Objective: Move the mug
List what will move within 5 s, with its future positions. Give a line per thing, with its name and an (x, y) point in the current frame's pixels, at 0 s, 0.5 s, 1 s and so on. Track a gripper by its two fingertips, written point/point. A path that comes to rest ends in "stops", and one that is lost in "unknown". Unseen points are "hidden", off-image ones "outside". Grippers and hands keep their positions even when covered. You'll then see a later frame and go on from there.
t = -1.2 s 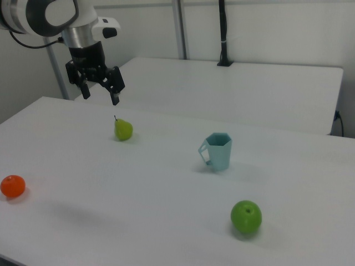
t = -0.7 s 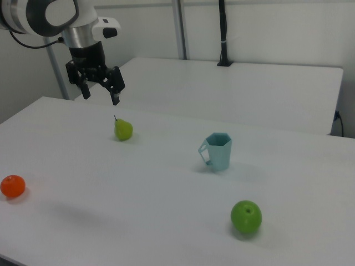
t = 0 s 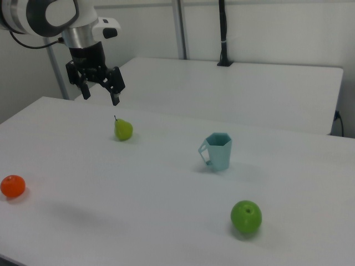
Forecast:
light blue hexagonal mug: (217, 151) (217, 151) (217, 151) (217, 151) (217, 151) (217, 151) (218, 151) (220, 151) (223, 151) (224, 150) (219, 140)
gripper: (116, 104)/(89, 99) (118, 108)/(92, 103) (135, 110)/(118, 99) (165, 124)/(158, 109) (187, 143)/(183, 129) (197, 157)/(191, 144) (205, 165)/(199, 152) (208, 166)/(204, 155) (210, 165)/(207, 159) (210, 164)/(208, 160) (212, 158)/(210, 154)

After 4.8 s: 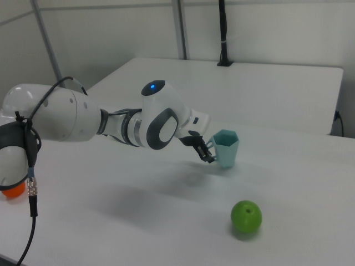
light blue hexagonal mug: (225, 149) (211, 126) (190, 110) (148, 122) (131, 155) (128, 173) (128, 180) (126, 183) stops
gripper: (211, 162)/(209, 157) (212, 146)/(209, 141) (179, 121)/(175, 118) (135, 135)/(129, 134) (119, 169)/(112, 169) (123, 190)/(116, 189) (124, 196)/(118, 196) (129, 203)/(109, 201) (125, 190)/(99, 186) (104, 133)/(78, 127) (98, 109)/(77, 100)

